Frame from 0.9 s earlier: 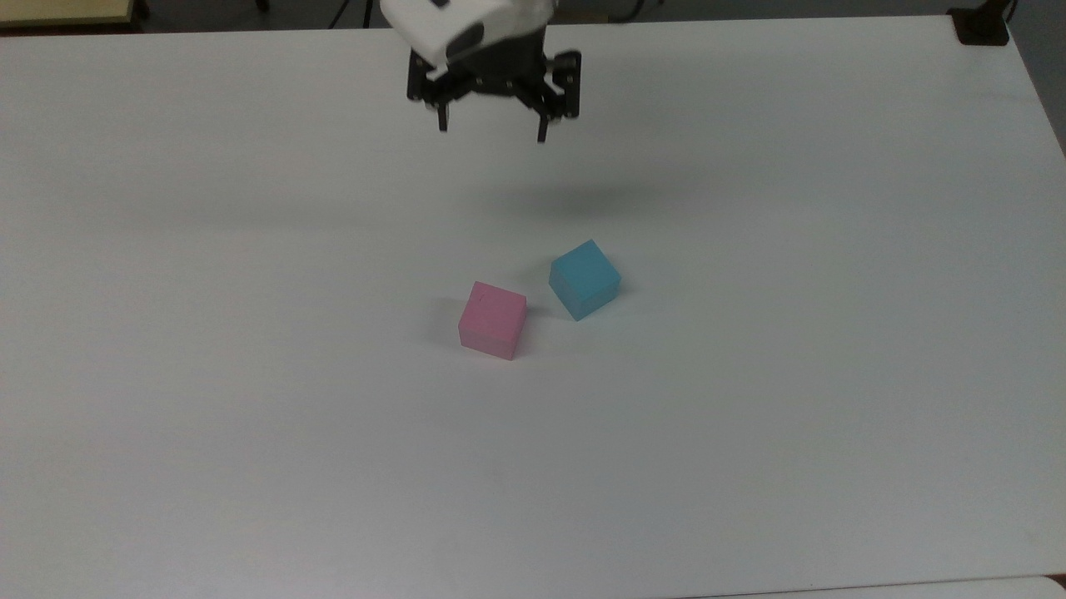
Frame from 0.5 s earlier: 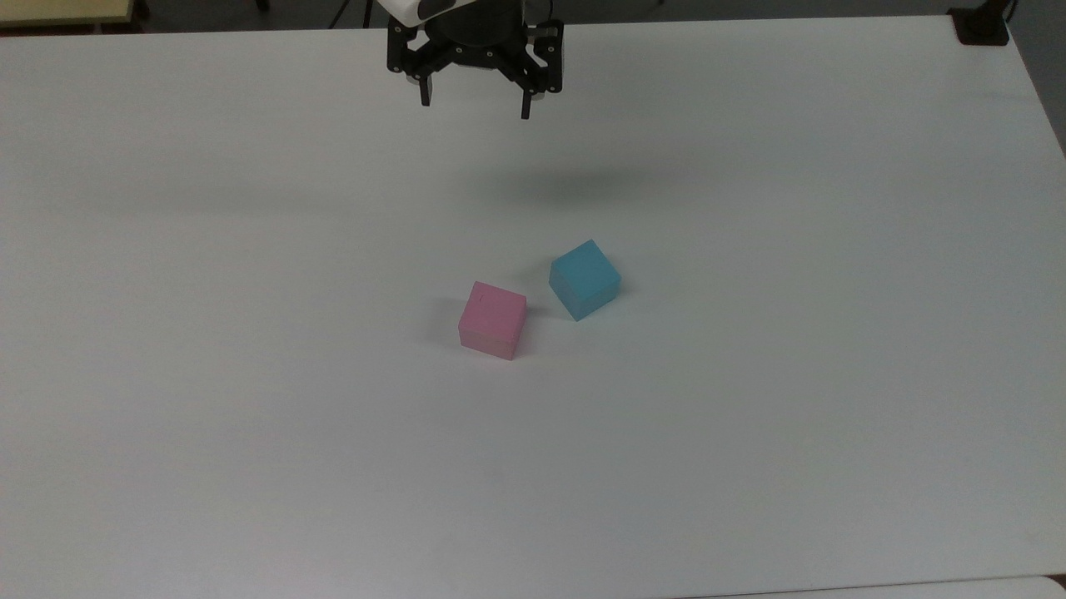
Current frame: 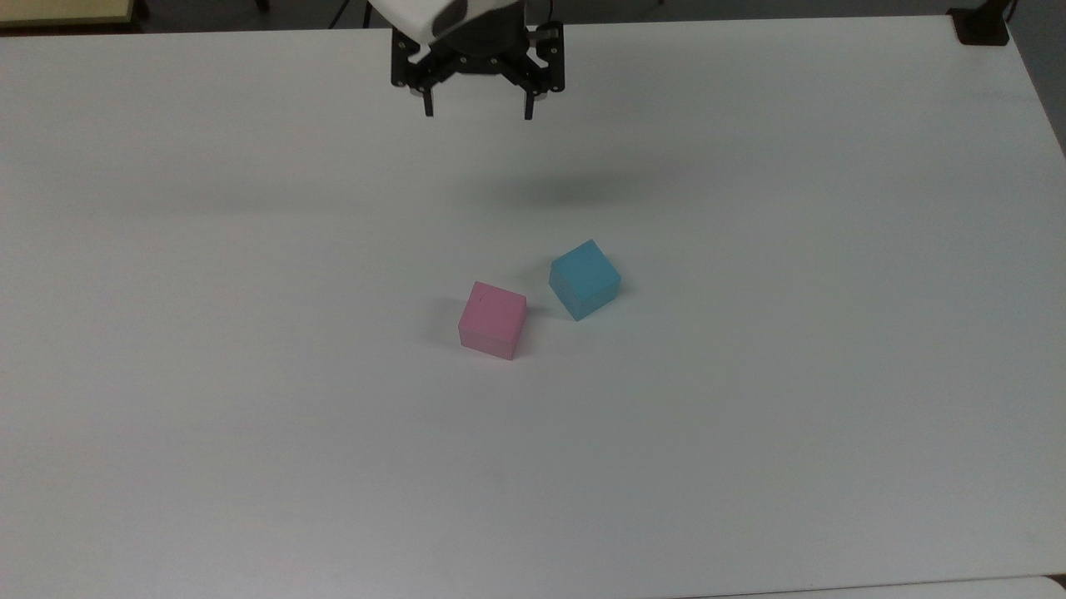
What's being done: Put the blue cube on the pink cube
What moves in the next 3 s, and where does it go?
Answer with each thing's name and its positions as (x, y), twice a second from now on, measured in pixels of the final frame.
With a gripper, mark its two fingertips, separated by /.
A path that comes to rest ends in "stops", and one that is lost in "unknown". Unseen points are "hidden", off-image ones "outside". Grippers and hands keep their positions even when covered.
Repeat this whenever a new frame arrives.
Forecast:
blue cube: (585, 280) (585, 280) (583, 280) (574, 264) (537, 248) (493, 278) (491, 299)
gripper: (439, 111)/(527, 117) (511, 216)/(586, 204) (545, 264)/(611, 249) (556, 261)/(601, 254) (513, 229)/(560, 232) (474, 253)/(518, 267) (463, 266)/(524, 287)

